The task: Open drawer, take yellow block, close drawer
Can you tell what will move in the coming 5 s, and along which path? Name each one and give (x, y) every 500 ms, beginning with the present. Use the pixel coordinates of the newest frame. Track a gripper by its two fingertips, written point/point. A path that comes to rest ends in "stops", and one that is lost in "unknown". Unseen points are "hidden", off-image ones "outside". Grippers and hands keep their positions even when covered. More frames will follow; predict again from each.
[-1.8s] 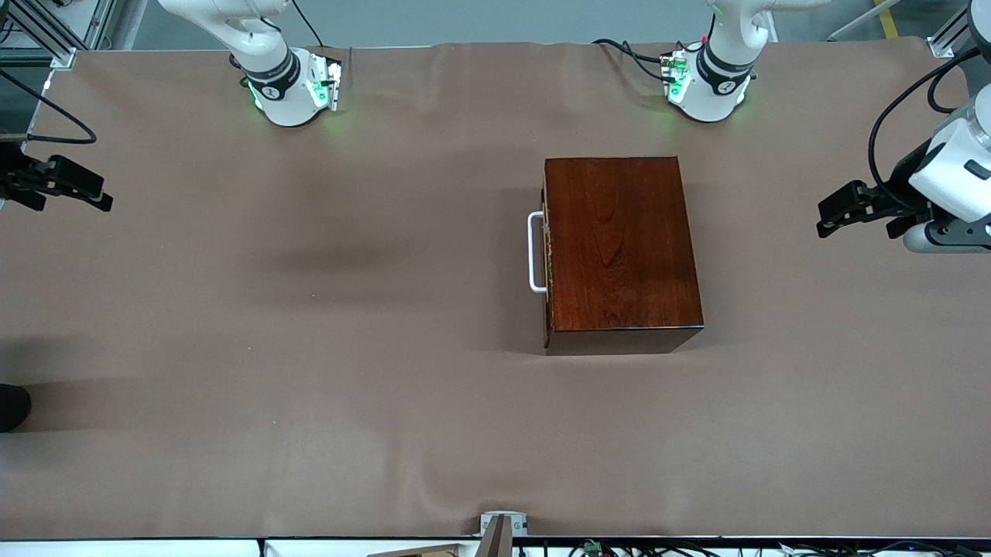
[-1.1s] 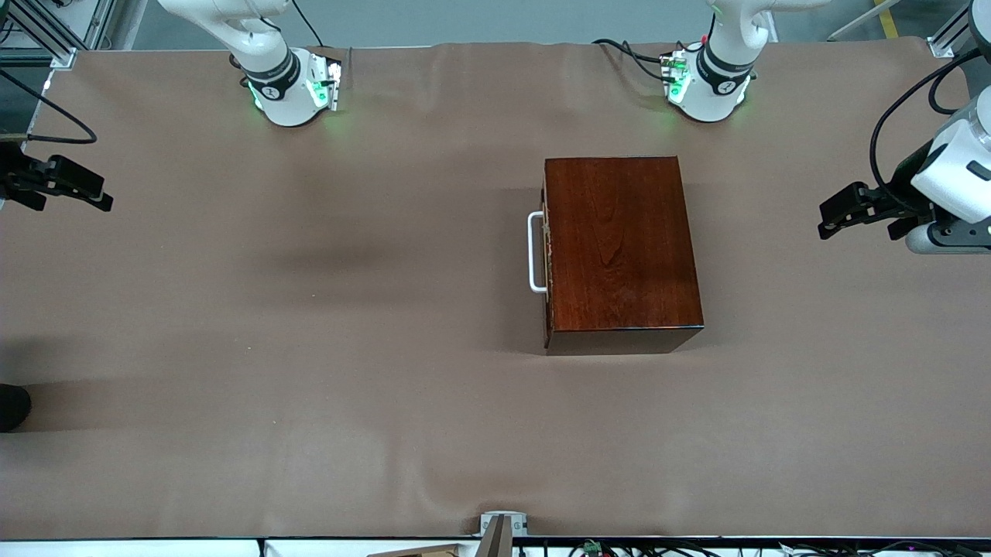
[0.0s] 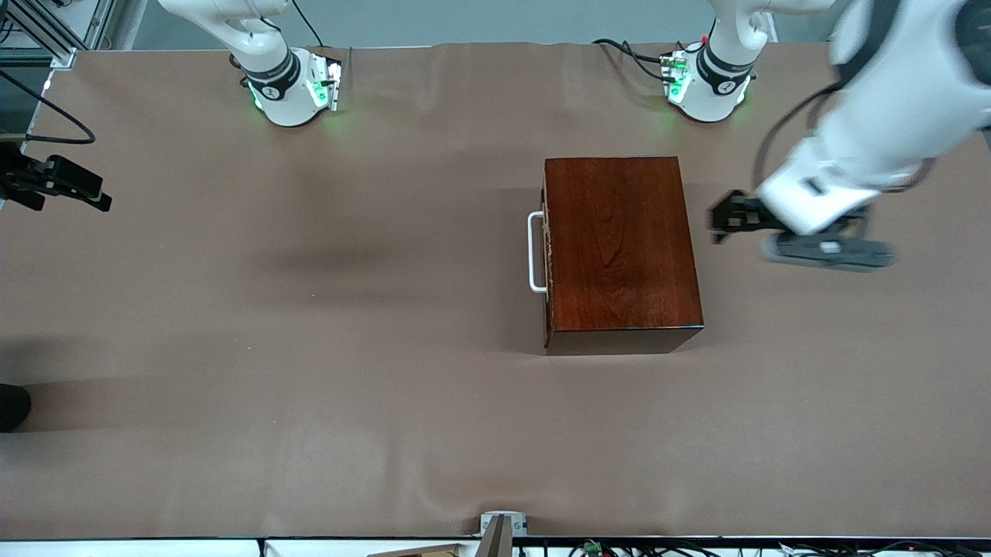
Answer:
wooden drawer with white handle: (610, 255) (610, 255) (610, 255) (610, 255) (610, 255) (609, 255) (609, 255) (605, 255) (593, 255) (580, 256) (569, 257)
robot's left gripper: (714, 239)/(777, 247) (532, 206)/(588, 208) (460, 214)/(509, 211) (468, 231)/(512, 229) (486, 236)/(528, 238) (494, 243)/(535, 245) (493, 245)/(534, 247) (486, 249)/(528, 250) (475, 254)/(517, 252) (457, 254)/(499, 254) (444, 254)/(488, 255)

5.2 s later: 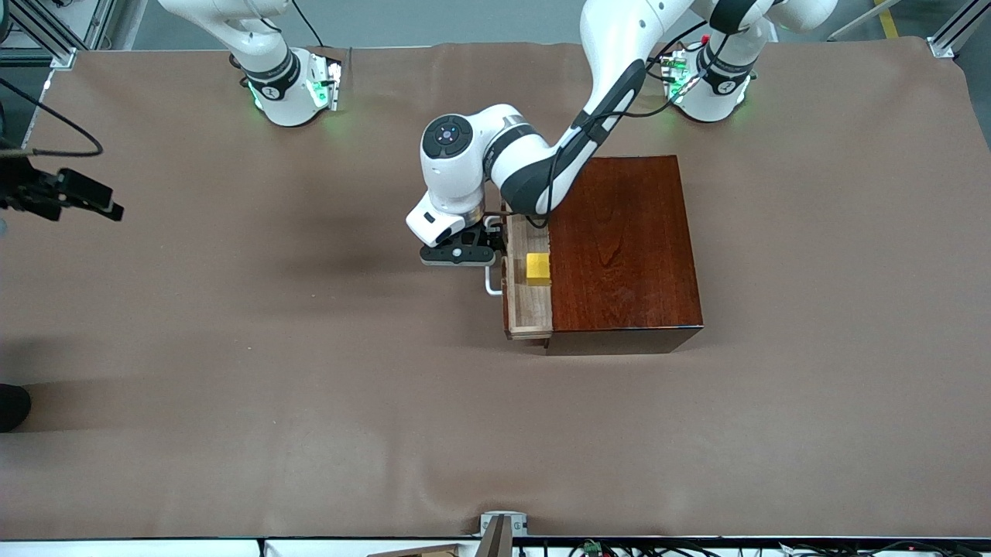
wooden drawer with white handle: (568, 257) (540, 257) stops
yellow block: (540, 268) (509, 268) stops
robot's left gripper: (444, 254)/(487, 255) (419, 250)/(462, 254) (404, 249)/(449, 254) (405, 252)/(454, 255) (558, 262)/(617, 253) (747, 260)/(810, 252) (806, 235)/(871, 231) (803, 228)/(867, 226) (802, 230)/(867, 228) stops
robot's right gripper: (61, 215)/(119, 215) (113, 248)/(167, 252) (148, 257)/(200, 266) (192, 261)/(245, 268) (239, 245)/(289, 261) (310, 215)/(356, 242) (381, 200)/(418, 236) (437, 216)/(461, 257) (480, 262)/(493, 305) (498, 255)/(503, 299) (504, 248)/(508, 291)

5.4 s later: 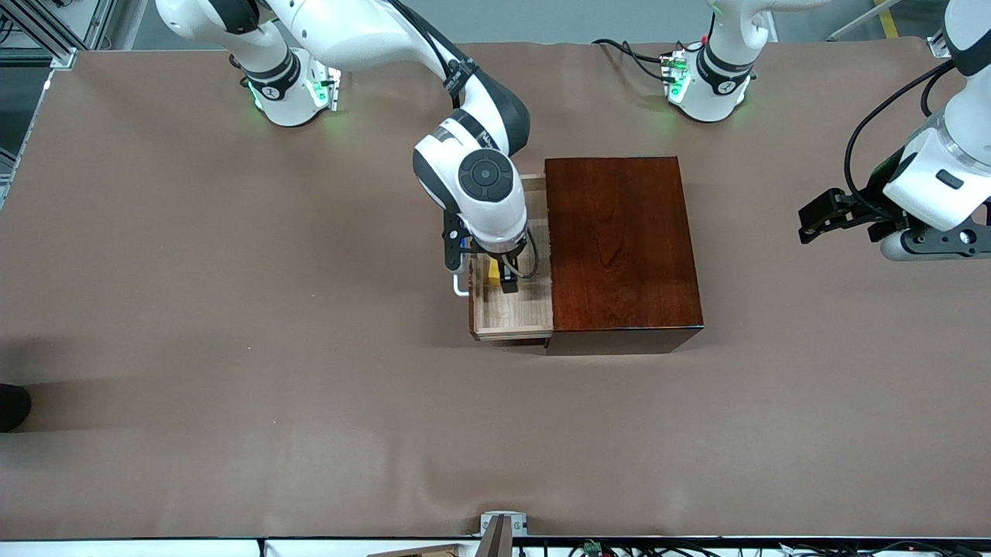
yellow block: (503, 269) (502, 269) (498, 269) (499, 266) (471, 275) (398, 283) (319, 289) (267, 297) (226, 309) (196, 317) (210, 320)
robot's left gripper: (805, 238)/(869, 236) (804, 238)/(868, 236) (803, 238)/(867, 236) (802, 238)/(866, 236) (800, 238)/(864, 236) (799, 238)/(863, 236) (778, 235)/(843, 237) (685, 205)/(748, 220) (555, 164)/(607, 195) (463, 172)/(490, 218) (443, 220)/(454, 265)
robot's right gripper: (507, 239)/(511, 282) (504, 237)/(508, 278) (502, 249)/(509, 273) (506, 251)/(513, 276) (484, 257)/(494, 282) (393, 265)/(409, 289) (310, 273)/(331, 291) (255, 284)/(278, 296) (209, 300)/(234, 306) (184, 311)/(209, 313) (197, 314)/(221, 315)

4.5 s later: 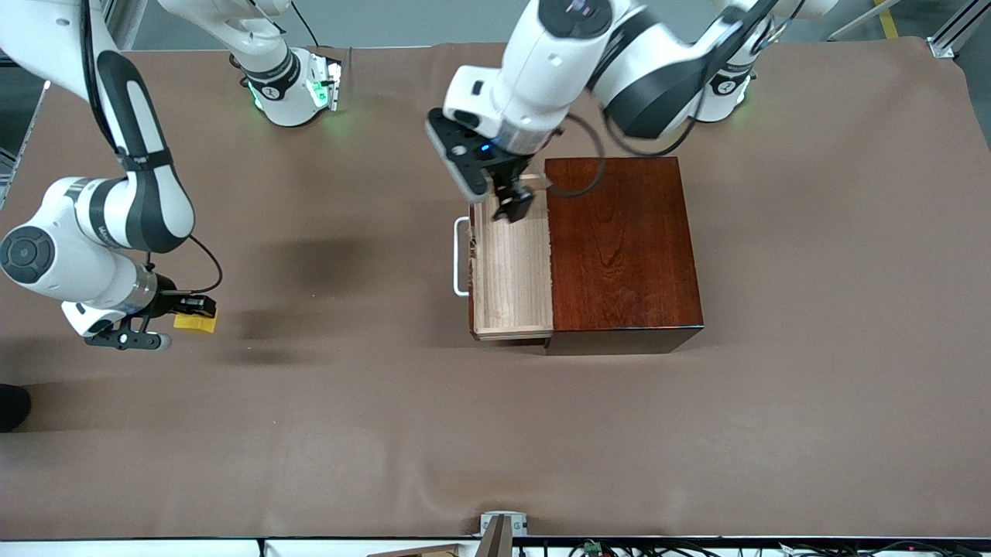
wooden drawer with white handle: (536, 257) (536, 257) (536, 257) (536, 257) (536, 257) (558, 256) (582, 256) (600, 255) (610, 255) stops
yellow block: (195, 317) (209, 320) (224, 320) stops
robot's left gripper: (468, 169)/(498, 215) (444, 217)/(456, 263) (442, 227)/(446, 268) (459, 235)/(460, 276) (462, 235)/(460, 275) (476, 237)/(476, 278) (499, 239)/(501, 280) (533, 238)/(537, 280) (541, 238)/(545, 280) (514, 232)/(535, 268) (557, 231)/(604, 260)
robot's right gripper: (185, 311)/(210, 312) (195, 314)/(220, 316) (214, 315)/(237, 316) (204, 314)/(243, 316) (197, 317)/(237, 319) (187, 306)/(229, 307) (173, 274)/(219, 274) (125, 243)/(178, 243) (76, 217)/(135, 218) (53, 195)/(116, 195) (46, 195)/(111, 195)

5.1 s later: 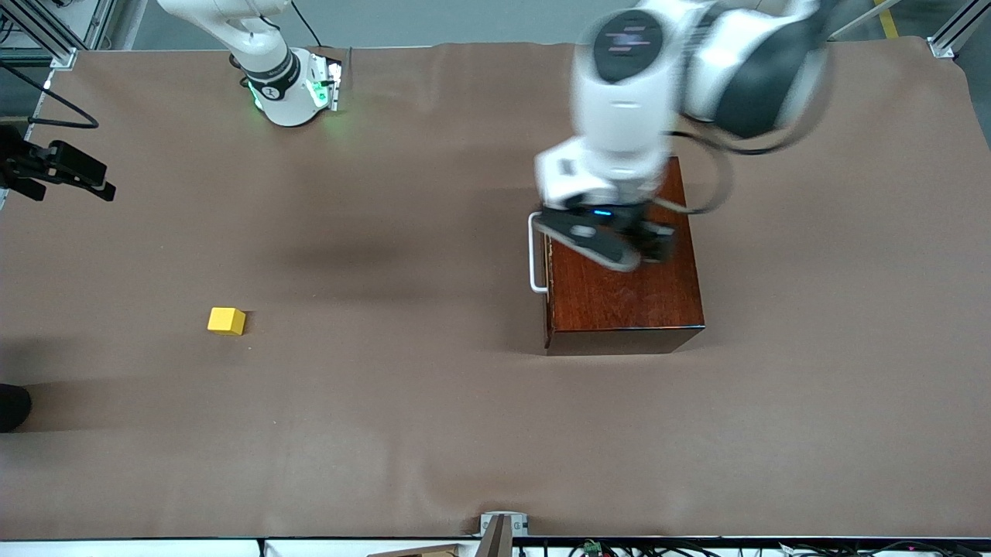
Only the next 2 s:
robot's left gripper: (590, 236)/(642, 263) (721, 250)/(789, 263) (776, 226)/(842, 222) (814, 218)/(879, 218) (807, 220)/(871, 222)

